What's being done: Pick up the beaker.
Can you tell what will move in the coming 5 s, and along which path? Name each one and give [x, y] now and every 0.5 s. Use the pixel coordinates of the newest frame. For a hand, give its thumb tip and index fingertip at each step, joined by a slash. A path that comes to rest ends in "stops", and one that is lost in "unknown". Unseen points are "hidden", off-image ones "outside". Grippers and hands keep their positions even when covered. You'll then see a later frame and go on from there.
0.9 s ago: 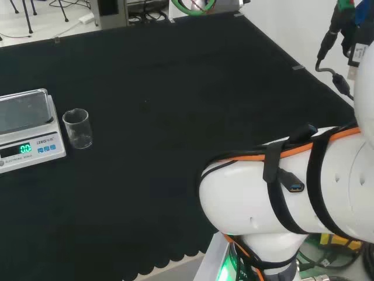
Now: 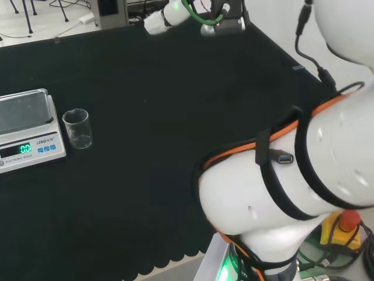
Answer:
clear glass beaker: [78, 128] [78, 128] [78, 128] [78, 128] [78, 128] [79, 128] [80, 128] [82, 127] [80, 122] [74, 108] [52, 96]
white robot hand: [148, 26]/[160, 0] [136, 62]/[146, 19] [89, 104]/[92, 63] [89, 116]/[90, 81] [82, 122]/[81, 91] [74, 124]/[72, 93] [74, 130]/[76, 100] [75, 137]/[79, 108] [72, 135]/[79, 107] [64, 123]/[72, 94] [42, 111]/[49, 80]

